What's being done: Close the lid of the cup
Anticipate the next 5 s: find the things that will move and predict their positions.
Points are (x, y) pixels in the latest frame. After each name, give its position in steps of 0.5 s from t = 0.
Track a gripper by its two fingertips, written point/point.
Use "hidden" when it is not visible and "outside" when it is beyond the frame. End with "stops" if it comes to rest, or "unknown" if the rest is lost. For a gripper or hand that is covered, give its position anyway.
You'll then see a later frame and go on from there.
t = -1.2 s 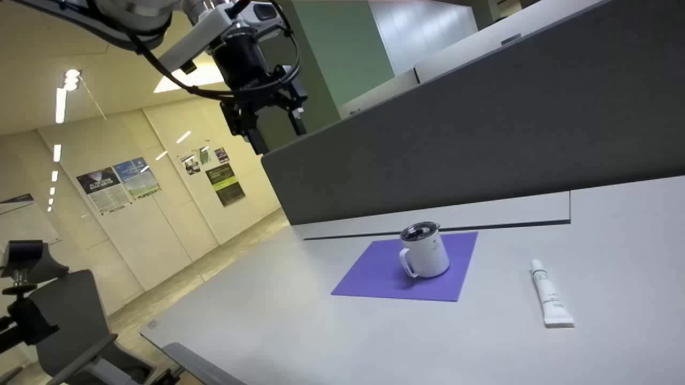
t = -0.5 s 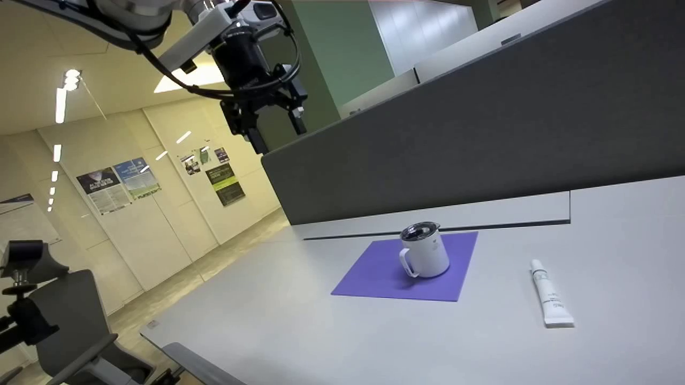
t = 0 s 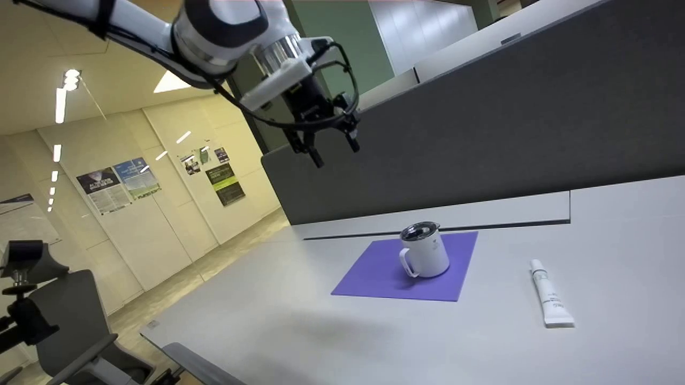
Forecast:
black robot gripper: (319, 166)/(356, 151) (376, 200)/(392, 194) (389, 206)/(399, 203) (399, 211)/(405, 209) (406, 217)/(410, 215) (411, 223)/(415, 222) (416, 230)/(420, 229) (415, 233)/(419, 232) (405, 222)/(416, 220) (385, 192)/(411, 187) (374, 174)/(408, 167)

